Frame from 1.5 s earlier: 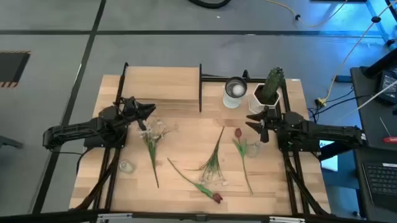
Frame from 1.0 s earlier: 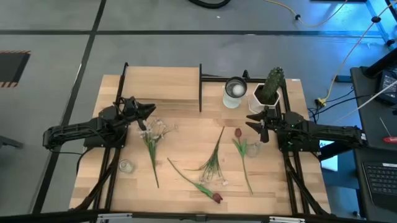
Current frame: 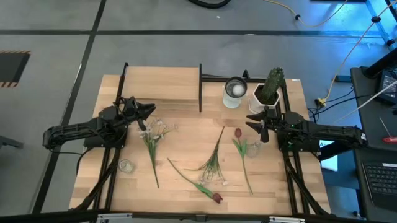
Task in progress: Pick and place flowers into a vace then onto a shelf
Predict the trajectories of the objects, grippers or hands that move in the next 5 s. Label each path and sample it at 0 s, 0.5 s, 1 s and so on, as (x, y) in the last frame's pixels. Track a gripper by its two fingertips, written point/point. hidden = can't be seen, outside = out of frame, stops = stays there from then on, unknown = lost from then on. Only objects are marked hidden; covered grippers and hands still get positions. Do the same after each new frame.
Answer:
robot's right gripper: (245, 122)/(246, 117) (245, 122)/(246, 117) (245, 122)/(246, 116) (247, 118)/(247, 114) (248, 113)/(249, 109) (243, 110)/(246, 106) (235, 124)/(242, 121) (235, 139)/(242, 136) (237, 139)/(243, 136) (235, 142)/(241, 140) (237, 143)/(242, 141)

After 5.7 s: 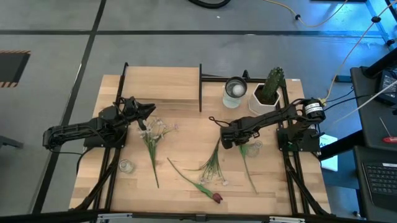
dark red tulip: (244, 155) (234, 147) (225, 118) (257, 103) (269, 108) (270, 113) (268, 117) (265, 122) (262, 127) (259, 132) (258, 132)
robot's right gripper: (239, 142)/(239, 142) (225, 138)/(225, 138) (219, 107)/(219, 107) (257, 95)/(257, 95) (269, 104)/(269, 104) (270, 108)/(270, 108) (267, 113)/(267, 113) (260, 123)/(260, 123) (257, 126)/(257, 126) (257, 127)/(258, 125) (263, 130)/(263, 126)

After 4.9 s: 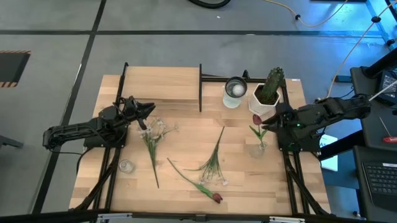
robot's left gripper: (155, 104)/(156, 106) (155, 104)/(156, 106) (155, 104)/(156, 106) (155, 104)/(156, 106) (156, 111)/(156, 114) (174, 119)/(173, 122) (207, 125)/(205, 131) (214, 134)/(211, 139) (219, 140)/(214, 143) (218, 149)/(214, 151) (214, 149)/(212, 150)
robot's right gripper: (261, 129)/(262, 125) (268, 131)/(269, 128) (278, 140)/(281, 138) (265, 144)/(267, 141) (259, 155)/(260, 149) (260, 158)/(261, 152) (261, 161)/(261, 155) (261, 164)/(261, 157) (261, 164)/(261, 157) (260, 165)/(261, 159) (259, 168)/(259, 161)

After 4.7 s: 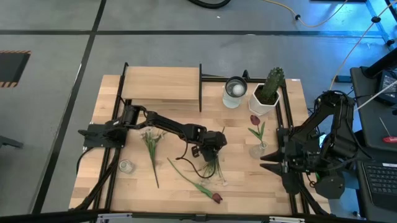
white flower bunch: (213, 162) (220, 158) (220, 155) (225, 139) (227, 115) (233, 108) (238, 116) (238, 122) (237, 123) stops
robot's left gripper: (218, 149)/(213, 151) (212, 147)/(212, 147) (208, 145)/(208, 145) (211, 131)/(210, 132) (210, 116)/(210, 116) (214, 114)/(214, 114) (218, 123)/(217, 123) (219, 123)/(219, 123) (218, 124)/(218, 125) (217, 128)/(217, 128) (217, 128)/(217, 129)
robot's right gripper: (260, 166)/(261, 159) (259, 168)/(259, 162) (259, 168)/(259, 161) (256, 163)/(257, 156) (243, 146)/(245, 139) (230, 131)/(232, 123) (222, 130)/(228, 111) (218, 136)/(221, 115) (213, 135)/(215, 118) (213, 131)/(214, 121) (214, 127)/(214, 126)

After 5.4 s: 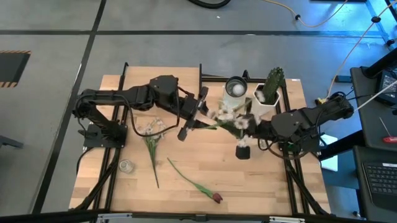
dark red tulip: hidden (257, 132) (257, 132) (257, 132) (257, 132) (257, 133) (257, 135) (258, 140) stops
white flower bunch: (234, 120) (269, 106) (287, 108) (291, 116) (282, 129) (277, 133) (271, 137) (269, 139) (271, 141) stops
robot's left gripper: (219, 123)/(216, 129) (214, 116)/(211, 123) (214, 115)/(212, 122) (214, 116)/(212, 122) (214, 116)/(212, 122) (214, 113)/(213, 119) stops
robot's right gripper: (218, 122)/(218, 122) (260, 120)/(260, 119) (274, 131)/(274, 130) (276, 133)/(276, 133) (270, 138)/(270, 138) (268, 141)/(268, 140) (265, 145)/(265, 144) (267, 148)/(267, 146) (269, 152)/(270, 147) (282, 161)/(284, 156) (284, 162)/(287, 154)

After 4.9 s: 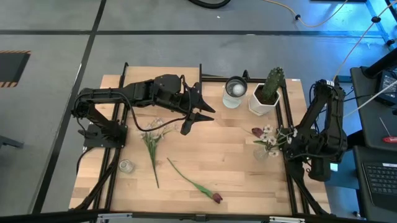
dark red tulip: (260, 139) (260, 139) (260, 139) (260, 139) (260, 138) (263, 131) (248, 121) (216, 100) (185, 68) (166, 53) (166, 51)
white flower bunch: (273, 142) (273, 142) (273, 142) (273, 142) (272, 141) (275, 134) (263, 124) (233, 101) (200, 67) (177, 52) (176, 50)
small clear glass vase: (261, 153) (261, 153) (261, 153) (261, 153) (260, 152) (255, 150) (237, 140) (206, 116) (185, 87) (181, 73) (182, 71)
robot's left gripper: (215, 112)/(213, 119) (214, 112)/(213, 119) (214, 112)/(213, 119) (214, 112)/(213, 119) (214, 112)/(213, 119) (214, 112)/(213, 119) (199, 114)/(198, 120) (173, 111)/(171, 117) (153, 98)/(153, 105) stops
robot's right gripper: (284, 162)/(286, 156) (281, 163)/(285, 154) (268, 155)/(273, 147) (262, 152)/(268, 144) (262, 151)/(264, 147) (259, 149)/(261, 146) (247, 134)/(249, 130) (209, 111)/(210, 106) (182, 78)/(183, 73) (177, 68)/(178, 64) (179, 71)/(181, 68)

